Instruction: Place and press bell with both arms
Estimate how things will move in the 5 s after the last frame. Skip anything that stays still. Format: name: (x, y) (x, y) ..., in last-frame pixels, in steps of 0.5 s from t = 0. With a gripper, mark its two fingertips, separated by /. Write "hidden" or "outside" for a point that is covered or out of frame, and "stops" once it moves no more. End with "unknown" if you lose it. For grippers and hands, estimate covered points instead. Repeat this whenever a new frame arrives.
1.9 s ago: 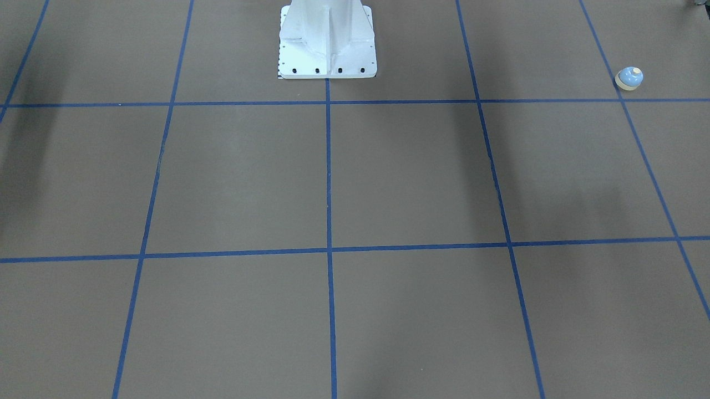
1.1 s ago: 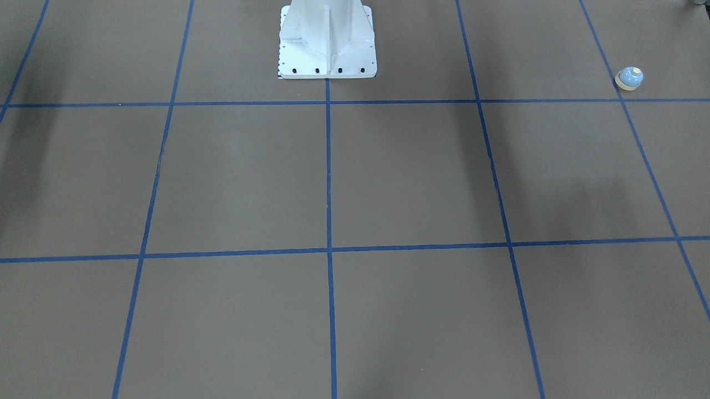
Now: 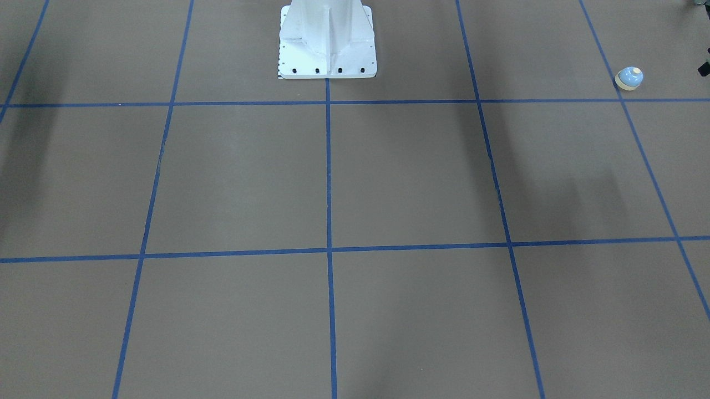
robot's left gripper: outside/(699, 74) (702, 83)/(667, 79) (683, 85)/(648, 81) (676, 88)/(641, 84) (662, 89)/(628, 83) (653, 86)/(620, 79) (649, 84)/(617, 77) (646, 83)/(614, 75) (642, 82)/(614, 75) (638, 82)/(616, 76) (631, 82)/(610, 76)

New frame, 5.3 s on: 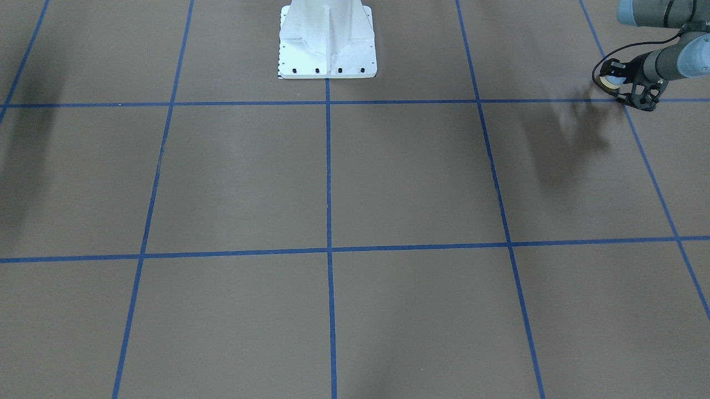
small blue bell: (614, 79) (587, 84) (558, 92) (490, 134) hidden hidden hidden hidden hidden hidden (328, 181)
robot's left gripper: (622, 81)/(602, 74) (603, 78)/(582, 70) (567, 97)/(544, 89) (504, 136)/(478, 131) (422, 165)/(394, 164) (364, 181)/(337, 183) (344, 178)/(318, 182) (341, 175)/(315, 179) (341, 176)/(314, 179) (345, 178)/(307, 182) (403, 163)/(364, 165)
robot's right gripper: outside outside outside outside outside outside outside outside outside outside (2, 169)/outside

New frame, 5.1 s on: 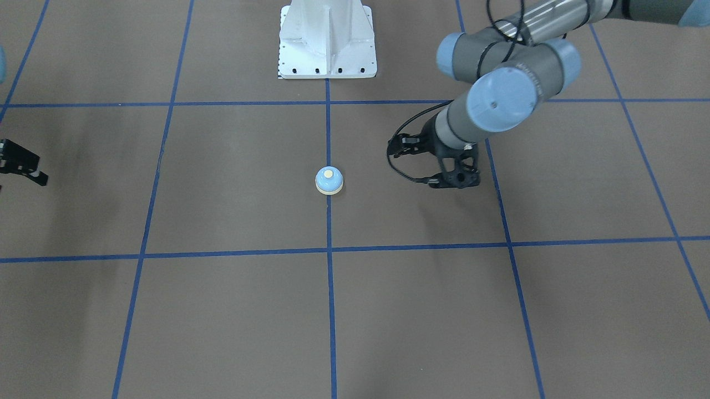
robot's left gripper: (431, 154)/(393, 155) (538, 137)/(501, 133) (596, 129)/(560, 123) (601, 128)/(564, 122) (600, 128)/(564, 122) (600, 128)/(563, 122) (599, 128)/(563, 122) (600, 128)/(563, 122) (614, 128)/(576, 122) (667, 121)/(628, 112) outside/(693, 95)
robot's right gripper: (32, 177)/outside (202, 180)/(171, 183) (308, 169)/(308, 169) (331, 179)/(331, 179) (329, 177)/(329, 177) (328, 175)/(328, 175) (330, 173)/(330, 173) (301, 169)/(300, 169) (231, 165)/(200, 166) (106, 156)/(59, 159) outside

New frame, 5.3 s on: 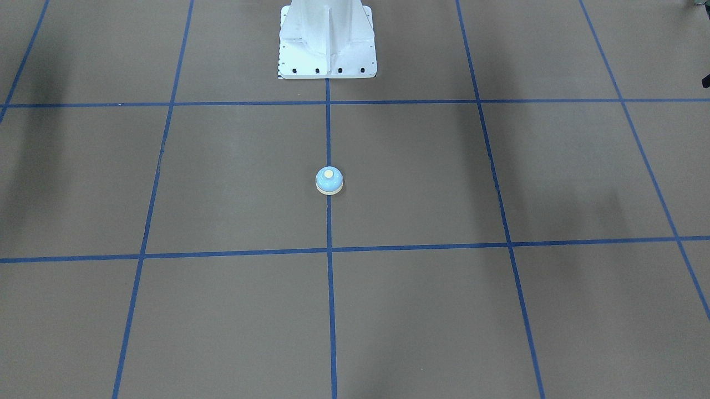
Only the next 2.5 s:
robot's left gripper: outside/(703, 86) outside outside stops

